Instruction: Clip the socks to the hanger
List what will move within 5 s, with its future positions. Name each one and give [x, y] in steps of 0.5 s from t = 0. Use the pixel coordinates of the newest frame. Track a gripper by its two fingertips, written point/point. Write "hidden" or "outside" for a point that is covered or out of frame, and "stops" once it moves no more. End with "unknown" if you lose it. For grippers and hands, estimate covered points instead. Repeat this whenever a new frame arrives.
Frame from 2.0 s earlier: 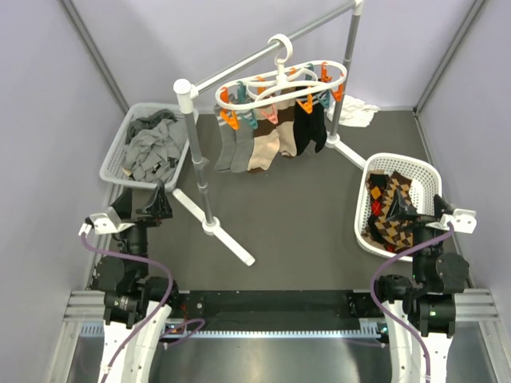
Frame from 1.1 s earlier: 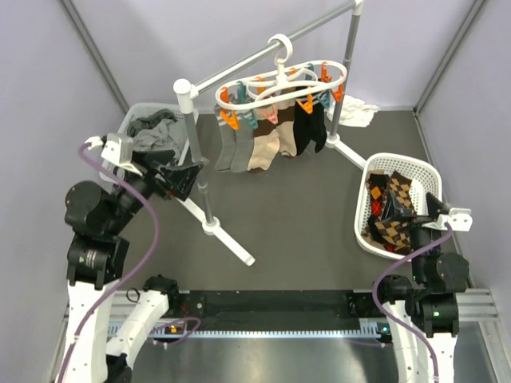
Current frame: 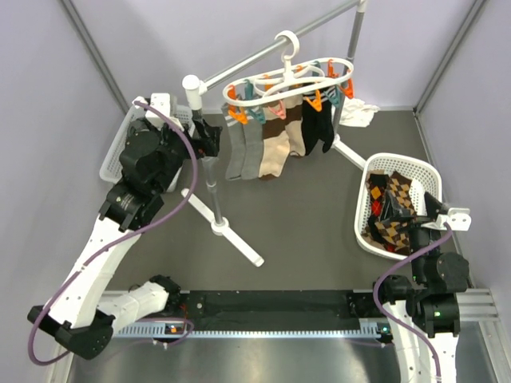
white and grey drying rack: [275, 127] [270, 119] stops
white oval clip hanger: [287, 80] [284, 69] [285, 66] [284, 67] [283, 66] [284, 68] [284, 68] [285, 67] [285, 66] [284, 66] [281, 68]
robot's left gripper: [188, 125]/[219, 126] [180, 97]/[211, 100] [175, 94]/[207, 98] [171, 121]/[199, 124] [223, 120]/[248, 120] [223, 104]/[246, 102] [222, 96]/[243, 92] [230, 95]/[242, 93] [232, 93]/[241, 92] [233, 95]/[242, 94] [227, 93]/[236, 92]
robot's right gripper: [390, 189]/[426, 191] [390, 189]/[426, 191] [389, 189]/[426, 191] [389, 189]/[425, 191] [389, 189]/[425, 191] [388, 190]/[424, 191] [385, 191]/[420, 191] [383, 192]/[418, 191] [379, 191]/[413, 190] [366, 186]/[395, 195] [393, 176]/[408, 188]

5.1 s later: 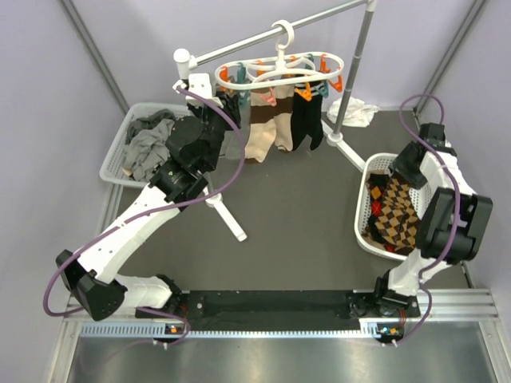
brown and gold argyle sock: [395, 211] [395, 211] [395, 211] [387, 202] [361, 184] [313, 163] [279, 167] [266, 160] [259, 155] stops
robot's left gripper: [227, 93]/[236, 93] [230, 94]/[238, 94] [232, 96]/[241, 96] [233, 96]/[241, 96] [237, 98]/[245, 98] [243, 100]/[251, 100] [247, 101]/[254, 102] [250, 102]/[257, 103] stops
robot's right gripper: [394, 173]/[409, 184] [398, 181]/[404, 186] [404, 183]/[404, 183] [401, 173]/[401, 173] [357, 146]/[357, 146] [308, 138]/[308, 138] [272, 137]/[272, 137] [261, 130]/[261, 130] [259, 128]/[259, 128] [259, 125]/[259, 125] [259, 124]/[259, 124]

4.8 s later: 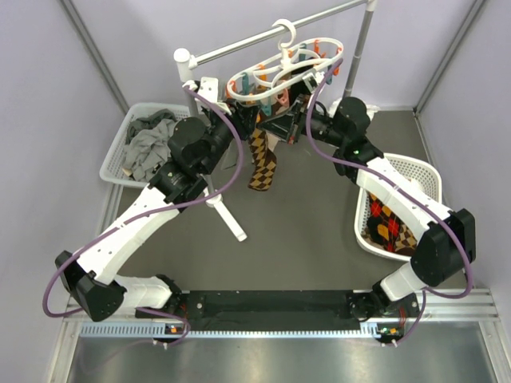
robot's left gripper: [251, 103]/[258, 104] [251, 104]/[258, 105] [251, 103]/[258, 104] [249, 102]/[256, 104] [245, 101]/[253, 103] [244, 101]/[252, 103] [242, 101]/[249, 102] [244, 102]/[251, 103] [246, 103]/[253, 104] [238, 105]/[254, 107] [227, 109]/[250, 112]
robot's right gripper: [259, 124]/[259, 124] [259, 123]/[259, 123] [259, 122]/[259, 122] [259, 122]/[259, 122] [260, 123]/[260, 123] [261, 124]/[261, 124] [262, 123]/[262, 123] [263, 123]/[263, 123] [262, 119]/[262, 119] [261, 116]/[261, 116] [259, 121]/[266, 113]

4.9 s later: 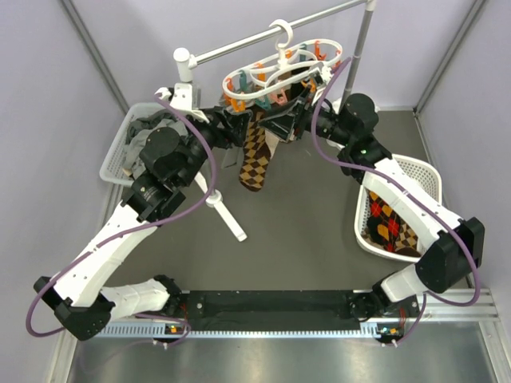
brown and gold argyle sock: [255, 152] [247, 144] [238, 136] [242, 145] [253, 149] [238, 141] [244, 150] [245, 152] [251, 148] [253, 149] [249, 150]
robot's left gripper: [226, 108]/[250, 111] [229, 113]/[253, 117] [236, 107]/[259, 109] [228, 93]/[251, 92] [242, 97]/[258, 97] [249, 98]/[254, 99] [251, 99]/[255, 99] [250, 99]/[254, 99] [249, 99]/[252, 99] [250, 98]/[252, 98] [244, 100]/[265, 100]
robot's right gripper: [259, 121]/[265, 113] [264, 121]/[273, 109] [265, 113]/[276, 101] [283, 99]/[297, 89] [282, 102]/[297, 91] [280, 116]/[292, 103] [274, 124]/[281, 111] [262, 117]/[268, 105] [258, 114]/[264, 102] [259, 111]/[260, 109] [258, 110]/[259, 109]

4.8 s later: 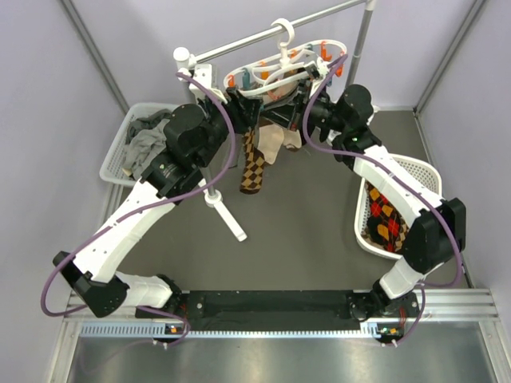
white oval clip hanger: [284, 66] [284, 65] [286, 64] [290, 64] [294, 65] stops
brown and gold argyle sock: [252, 154] [242, 142] [251, 145] [257, 150] [256, 152] [250, 147] [248, 144] [245, 144] stops
robot's right gripper: [258, 111]/[259, 110] [261, 107]/[262, 106] [261, 107]/[262, 106] [261, 107]/[263, 106] [260, 109]/[261, 107] [260, 109]/[261, 108] [277, 125]/[294, 113] [356, 168]/[377, 169] [394, 181]/[406, 187] [389, 186]/[396, 190] [392, 187]/[393, 187]

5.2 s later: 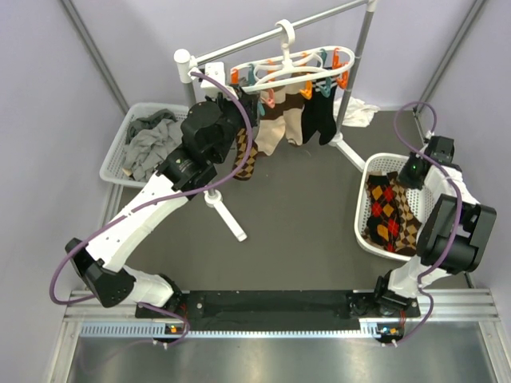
brown and tan argyle sock: [405, 217] [405, 217] [405, 217] [405, 217] [406, 213] [389, 186] [311, 179] [282, 164] [269, 163] [274, 160] [266, 157]
robot's left gripper: [253, 94]/[256, 94] [252, 95]/[256, 95] [252, 95]/[256, 95] [253, 95]/[256, 95] [252, 95]/[256, 95] [252, 95]/[255, 95] [253, 96]/[256, 95] [254, 97]/[258, 97] [255, 97]/[258, 97] [257, 98]/[260, 97] [246, 99]/[270, 96]
robot's right gripper: [397, 182]/[397, 182] [394, 186]/[395, 186] [395, 188]/[401, 191] [403, 187]/[407, 189] [405, 183]/[405, 183] [389, 151]/[389, 151] [309, 141]/[309, 141] [272, 135]/[272, 135] [270, 124]/[270, 124] [267, 122]/[267, 122] [265, 118]/[266, 118]

